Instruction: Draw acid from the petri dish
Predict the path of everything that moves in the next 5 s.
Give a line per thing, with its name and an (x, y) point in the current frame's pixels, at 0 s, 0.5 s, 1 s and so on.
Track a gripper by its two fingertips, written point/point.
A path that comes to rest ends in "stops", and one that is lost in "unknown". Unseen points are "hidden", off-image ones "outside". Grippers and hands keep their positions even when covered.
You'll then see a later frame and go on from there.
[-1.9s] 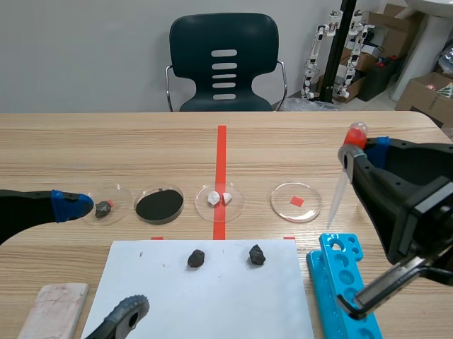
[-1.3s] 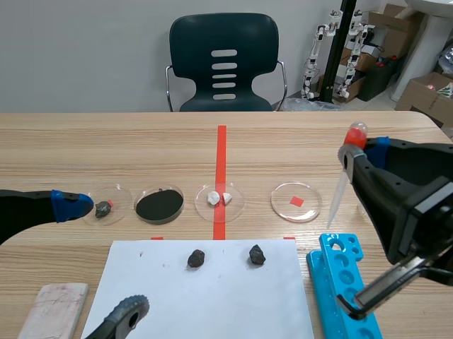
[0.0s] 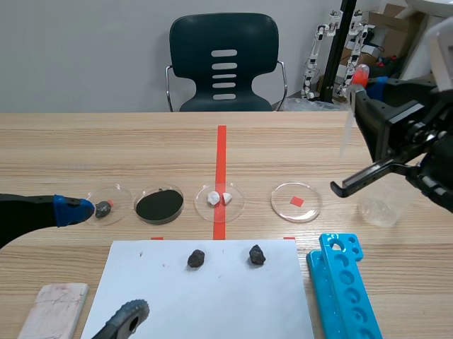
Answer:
clear plastic pipette with red bulb: (353, 105) (343, 120) (331, 135) (317, 151) (308, 160) (308, 161) (308, 165) (308, 171) stops
robot's right gripper: (352, 99)/(354, 98) (349, 116)/(350, 115) (323, 130)/(324, 130) (309, 151)/(310, 150) (307, 154)/(308, 154) (306, 152)/(307, 152) (306, 162)/(308, 162) stops

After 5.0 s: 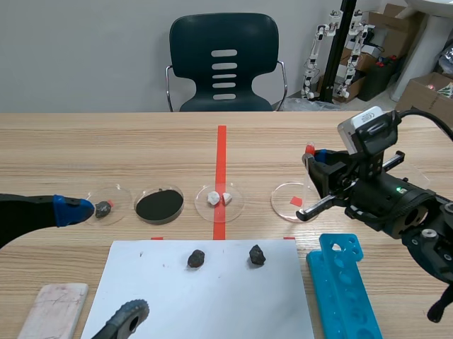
clear plastic pipette with red bulb: (308, 170) (307, 169) (307, 169) (307, 168) (306, 165) (306, 164) (309, 162) (304, 138) (295, 128) (286, 128) (275, 147)
robot's left gripper: (85, 213)/(132, 296) (83, 211)/(131, 292) (81, 208)/(130, 288) (81, 208)/(130, 288) (81, 208)/(130, 288) (81, 208)/(130, 288) (81, 208)/(130, 288) (81, 208)/(130, 288) (81, 213)/(131, 292) (84, 222)/(131, 305) (84, 222)/(131, 305)
robot's right gripper: (306, 161)/(308, 160) (305, 161)/(309, 159) (304, 161)/(309, 158) (304, 160)/(309, 158) (304, 157)/(309, 154) (304, 156)/(309, 153) (306, 154)/(311, 151) (302, 131)/(307, 128) (295, 116)/(301, 112) (281, 119)/(288, 115) (268, 138)/(274, 132)

